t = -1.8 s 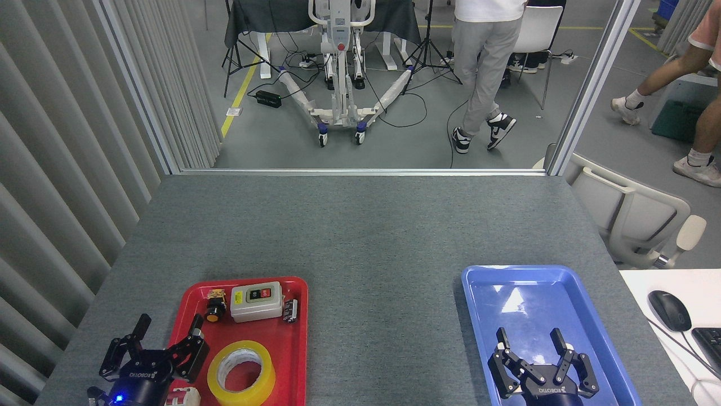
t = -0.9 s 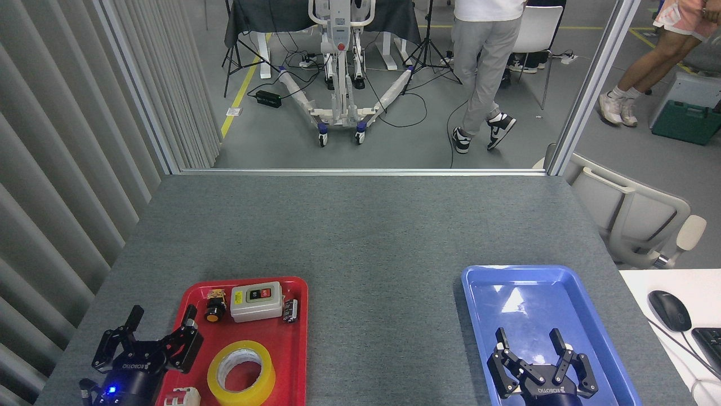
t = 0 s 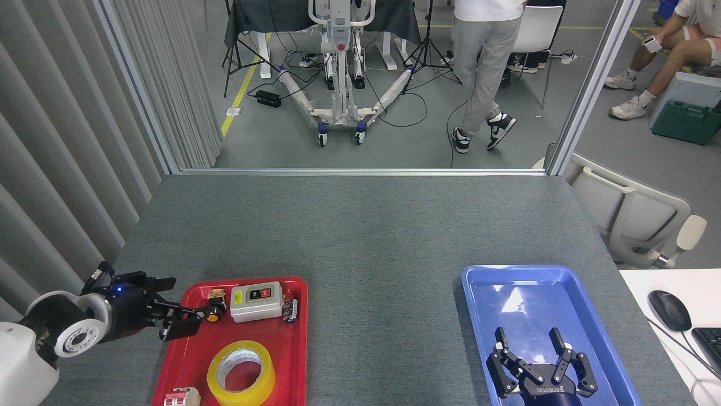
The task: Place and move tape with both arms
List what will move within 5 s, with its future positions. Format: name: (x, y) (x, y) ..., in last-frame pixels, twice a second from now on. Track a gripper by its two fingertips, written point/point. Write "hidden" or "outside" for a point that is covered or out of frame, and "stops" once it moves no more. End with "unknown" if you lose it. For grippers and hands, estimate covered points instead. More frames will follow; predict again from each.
yellow tape roll: (241, 374) (241, 374) (241, 374) (241, 374) (236, 373) (270, 347) (321, 322) (422, 308) (453, 326) (450, 331) (453, 340)
robot's left gripper: (176, 282)/(209, 308) (198, 304)/(223, 336) (214, 323)/(238, 354) (217, 339)/(241, 368) (217, 355)/(226, 368) (242, 359)/(242, 359) (320, 295)/(320, 295) (429, 299)/(429, 299) (450, 312)/(450, 312) (448, 321)/(448, 321) (450, 327)/(450, 327)
robot's right gripper: (550, 328)/(500, 329) (550, 328)/(499, 329) (550, 329)/(499, 330) (550, 330)/(499, 331) (549, 330)/(498, 331) (545, 332)/(495, 334) (538, 333)/(489, 337) (523, 330)/(474, 338) (513, 372)/outside (522, 358)/(484, 397) (456, 362)/(446, 374)

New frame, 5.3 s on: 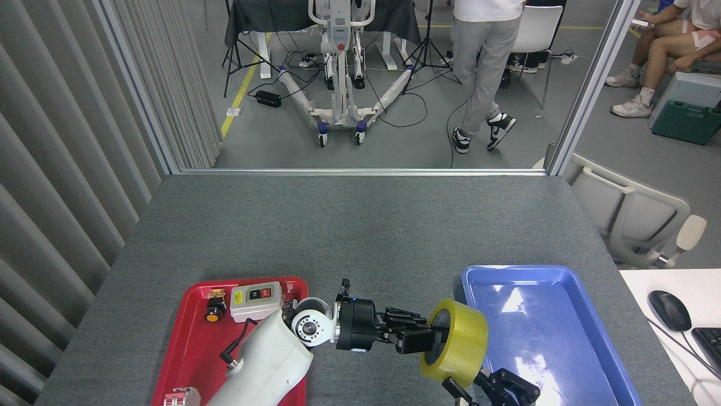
yellow tape roll: (454, 343) (515, 351) (564, 336) (574, 338) (568, 330) (584, 339) (575, 347) (563, 348) stops
robot's left gripper: (451, 329)/(454, 332) (420, 312)/(436, 328) (300, 282)/(319, 291) (180, 278)/(222, 282) (160, 302)/(208, 306) (178, 307)/(223, 315) (184, 308)/(229, 317) (184, 307)/(229, 315) (174, 303)/(220, 308) (165, 310)/(211, 312) (164, 311)/(209, 310)
robot's right gripper: (451, 369)/(451, 369) (503, 364)/(503, 364) (541, 335)/(541, 335) (577, 336)/(531, 338) (571, 315)/(525, 319) (589, 326)/(540, 323) (598, 352)/(549, 343) (601, 318)/(550, 314) (596, 312)/(545, 310) (582, 322)/(533, 319) (577, 322)/(528, 319)

